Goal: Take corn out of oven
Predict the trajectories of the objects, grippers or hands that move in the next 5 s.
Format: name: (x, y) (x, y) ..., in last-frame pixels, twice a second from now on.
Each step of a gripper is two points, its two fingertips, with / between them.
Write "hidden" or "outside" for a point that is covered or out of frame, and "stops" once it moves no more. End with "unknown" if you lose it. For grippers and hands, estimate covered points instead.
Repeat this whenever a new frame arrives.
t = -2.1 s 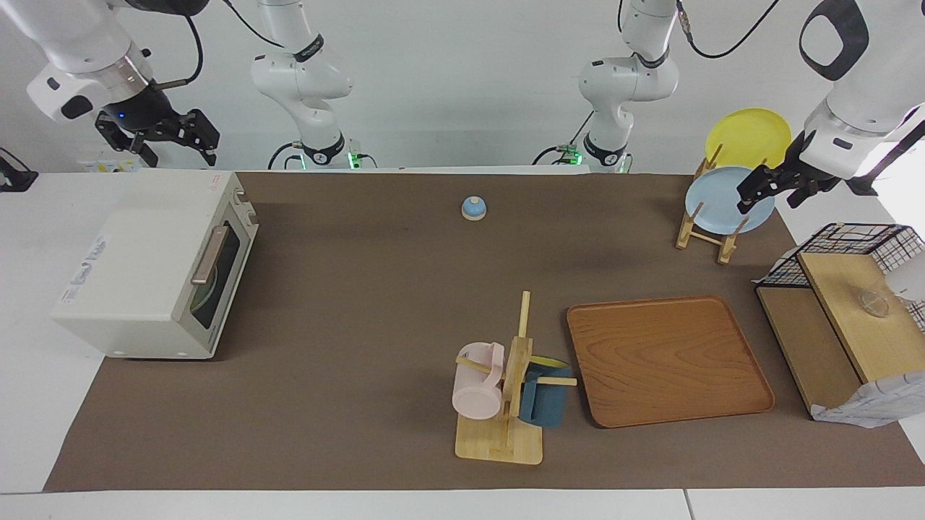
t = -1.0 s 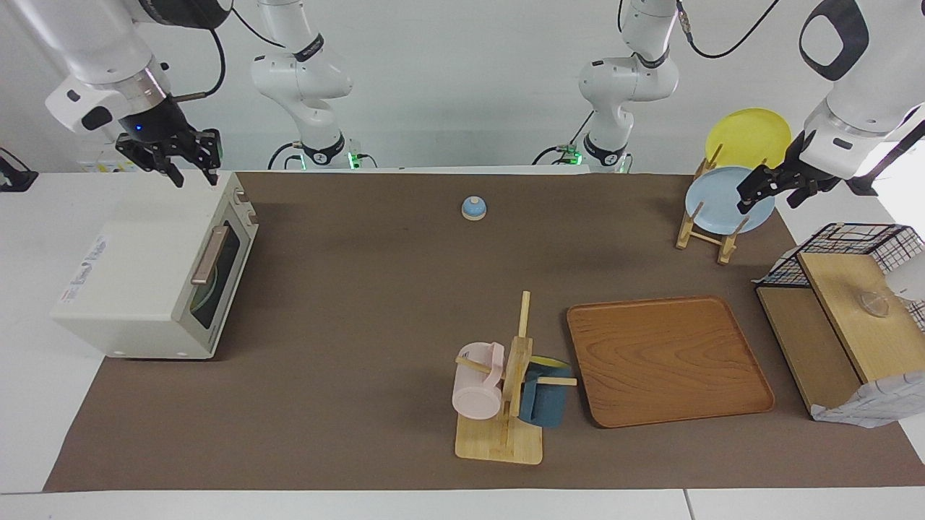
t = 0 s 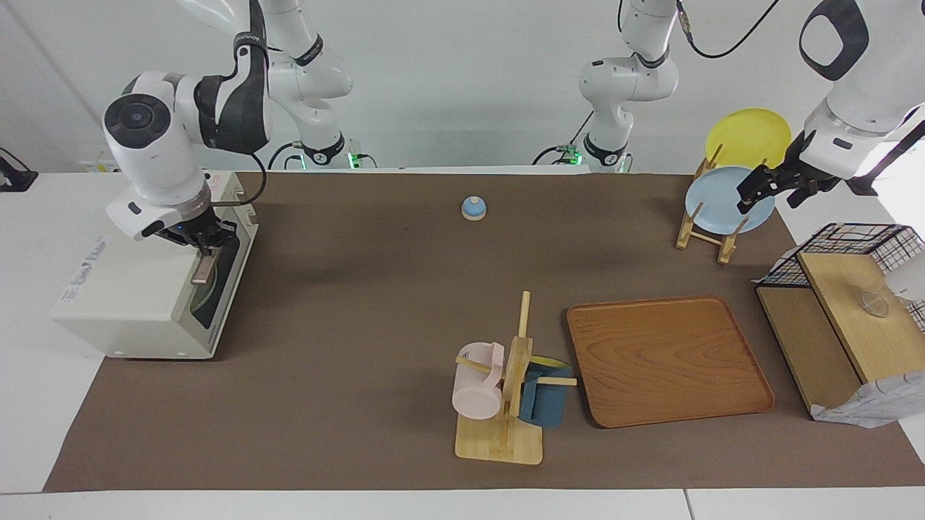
toaster oven door: (215, 279) (216, 279) (239, 289) (263, 292) stops
light green plate: hidden hidden (198, 286) (211, 286) (214, 288) (217, 289) (216, 292) (213, 295) (252, 290) (402, 274) (473, 286)
yellow corn cob: hidden hidden (193, 286) (210, 285) (213, 285) (216, 287) (215, 291) (213, 294) (249, 289) (403, 274) (475, 285)
robot's right gripper: (215, 251)/(216, 251) (220, 254)/(220, 254) (272, 273)/(272, 273) (306, 302)/(307, 302) (316, 309)/(323, 309) (273, 282)/(296, 283) (251, 284)/(275, 284) (258, 287)/(262, 287) (302, 273)/(303, 272) (447, 266)/(448, 266) (511, 275)/(514, 275)

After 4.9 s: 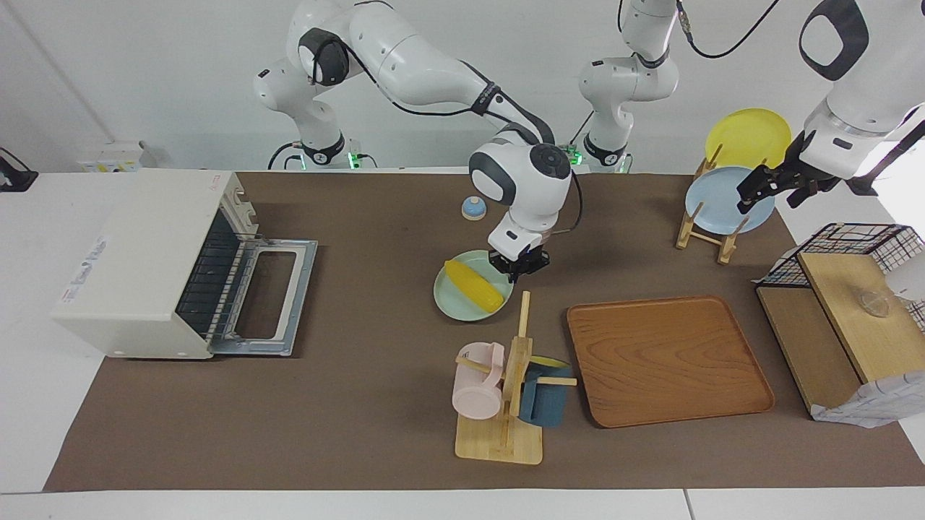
toaster oven door: (266, 296) (266, 296) (266, 296) (266, 296) (260, 294) (249, 290) (226, 282) (215, 279) stops
yellow corn cob: (474, 285) (478, 289) (478, 289) (478, 289) (479, 289) (480, 290) (485, 287) (572, 301) (636, 336) (649, 353) (650, 354)
robot's left gripper: (746, 208)/(795, 201) (745, 208)/(794, 202) (729, 209)/(778, 203) (533, 221)/(571, 208) (476, 264)/(508, 249) (468, 291)/(498, 274) (476, 291)/(494, 280) (561, 302)/(584, 294) (633, 343)/(658, 340) (635, 350)/(671, 346) (691, 257)/(738, 249)
robot's right gripper: (510, 275)/(511, 275) (489, 265)/(516, 267) (378, 277)/(382, 277) (333, 292)/(334, 292) (313, 299)/(313, 299) (297, 287)/(298, 287) (237, 262)/(238, 262) (213, 237)/(219, 237) (151, 191)/(198, 191) (154, 190)/(207, 190) (162, 186)/(213, 186)

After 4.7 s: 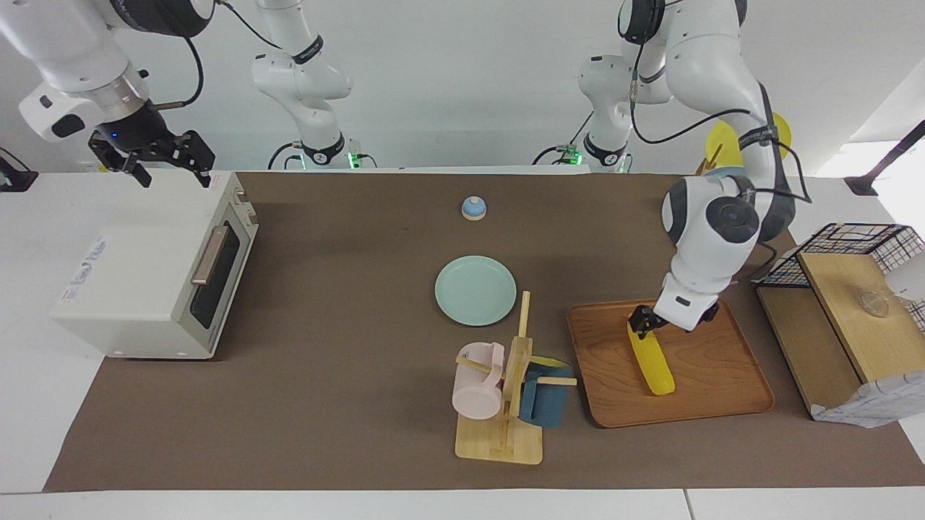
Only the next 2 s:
robot's left gripper: (643, 333)/(686, 327) (713, 223)/(762, 215) (715, 190)/(766, 186) stops

